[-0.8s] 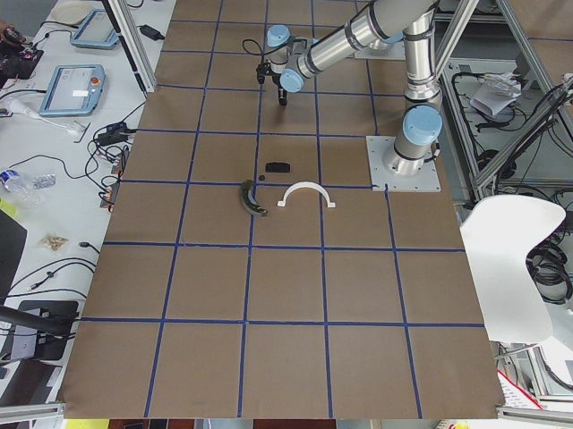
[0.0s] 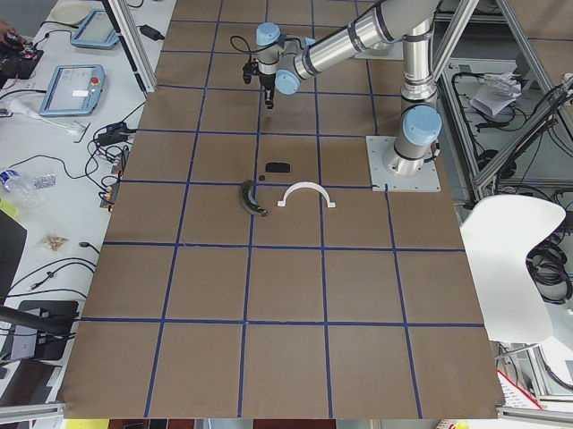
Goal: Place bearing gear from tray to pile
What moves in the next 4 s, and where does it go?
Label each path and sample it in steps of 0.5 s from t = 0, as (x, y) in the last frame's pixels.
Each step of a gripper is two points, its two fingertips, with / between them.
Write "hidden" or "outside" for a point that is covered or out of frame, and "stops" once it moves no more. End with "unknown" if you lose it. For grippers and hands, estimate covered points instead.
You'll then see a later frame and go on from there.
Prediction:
small black bearing gear: (269, 107) (268, 141) (266, 172) (269, 174) (272, 176) stops
robot's left gripper: (269, 111)/(269, 107) (262, 141)/(263, 136) (269, 174)/(272, 169) (272, 179)/(274, 174) (271, 183)/(276, 171) (266, 172)/(272, 153) (265, 106)/(269, 86) (275, 68)/(274, 50) (273, 63)/(273, 46)

